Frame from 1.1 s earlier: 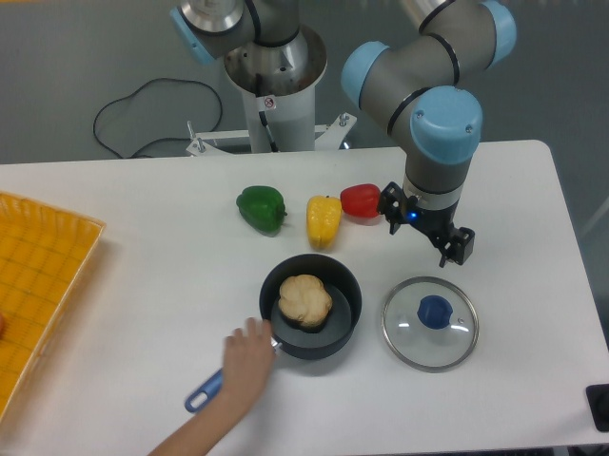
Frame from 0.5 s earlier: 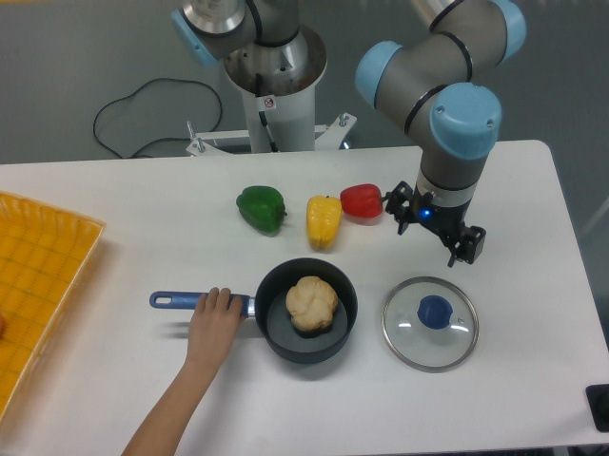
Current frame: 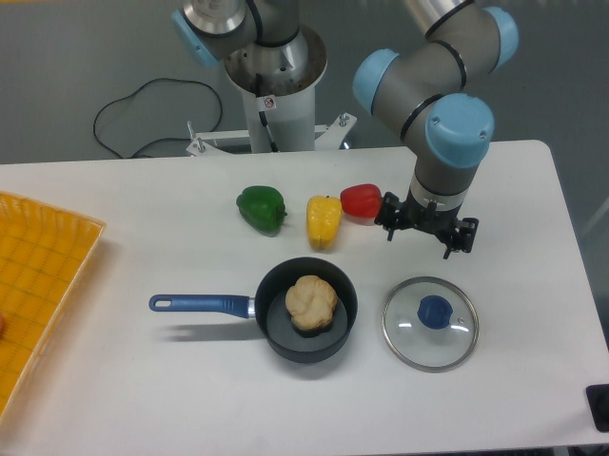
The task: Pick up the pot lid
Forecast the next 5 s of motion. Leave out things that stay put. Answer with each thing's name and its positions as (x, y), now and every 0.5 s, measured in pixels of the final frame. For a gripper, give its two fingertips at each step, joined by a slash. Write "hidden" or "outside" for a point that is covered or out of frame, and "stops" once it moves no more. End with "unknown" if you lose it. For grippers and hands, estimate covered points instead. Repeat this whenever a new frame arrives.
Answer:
robot gripper: (389, 239)/(445, 257) (404, 274)/(464, 283) (422, 292)/(481, 303) (418, 296)/(477, 309) (415, 301)/(473, 315) (411, 305)/(468, 320) (409, 308)/(464, 323) (407, 309)/(462, 324) (409, 309)/(458, 323) (413, 308)/(455, 319) (417, 306)/(451, 315)

